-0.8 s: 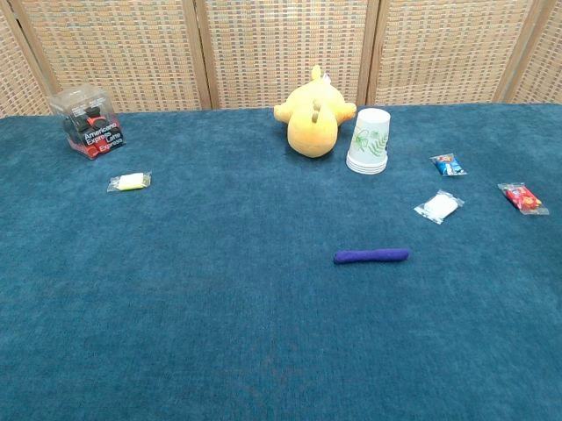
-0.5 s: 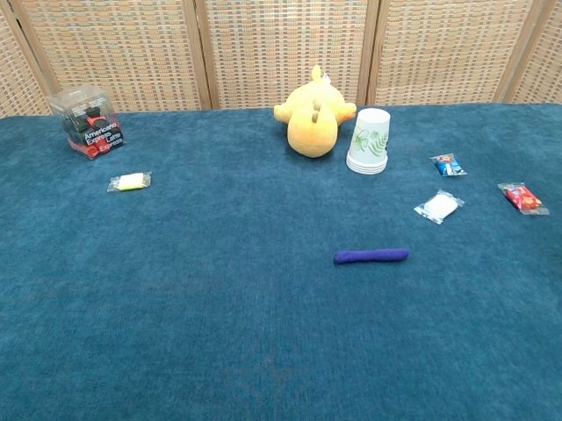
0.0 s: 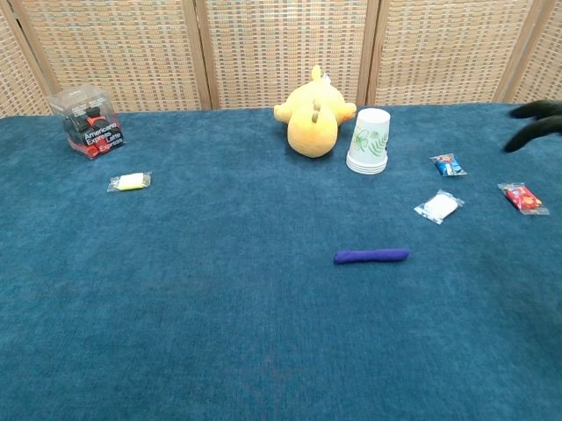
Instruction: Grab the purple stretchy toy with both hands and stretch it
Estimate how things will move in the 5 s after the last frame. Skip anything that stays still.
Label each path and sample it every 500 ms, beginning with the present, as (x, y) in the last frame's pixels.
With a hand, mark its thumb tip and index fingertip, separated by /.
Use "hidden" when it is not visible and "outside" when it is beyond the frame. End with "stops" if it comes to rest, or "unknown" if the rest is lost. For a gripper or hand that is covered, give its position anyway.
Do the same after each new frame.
purple stretchy toy: (371, 255) (371, 255) (371, 255) (371, 255) (371, 255) (364, 251) (317, 201) (255, 169) (242, 166) (243, 172) (248, 175)
left robot hand: outside outside outside outside outside outside outside (115, 153)/(161, 76) (180, 174)/(212, 121) (207, 186)/(230, 143) (227, 184)/(243, 156)
right robot hand: (560, 191)/(507, 149) (411, 243)/(381, 198) (376, 259)/(363, 236) (378, 265)/(367, 249) (383, 261)/(376, 249) (373, 255)/(369, 245) (331, 208)/(327, 197) (265, 177)/(264, 167) (251, 175)/(251, 165) (253, 180)/(253, 170) (258, 182)/(258, 172)

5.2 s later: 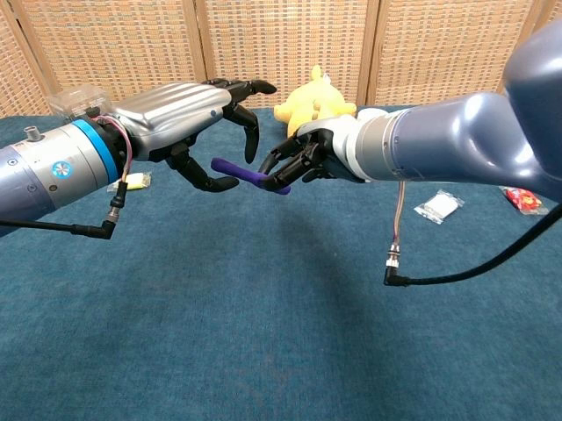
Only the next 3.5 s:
purple stretchy toy: (250, 176) (253, 175) (256, 175) (256, 176) (257, 174) (258, 158) (249, 129) (228, 91)
left robot hand: (236, 182)/(249, 161) (241, 177)/(249, 163) (242, 175)/(249, 164) (243, 175)/(246, 167) (243, 172)/(247, 164) (232, 142)/(233, 133) (195, 84)/(195, 76) (133, 8)/(133, 0)
right robot hand: (261, 182)/(261, 173) (263, 182)/(263, 172) (264, 183)/(265, 174) (265, 184)/(266, 175) (269, 182)/(270, 173) (284, 182)/(285, 173) (301, 180)/(303, 172) (316, 179)/(320, 170)

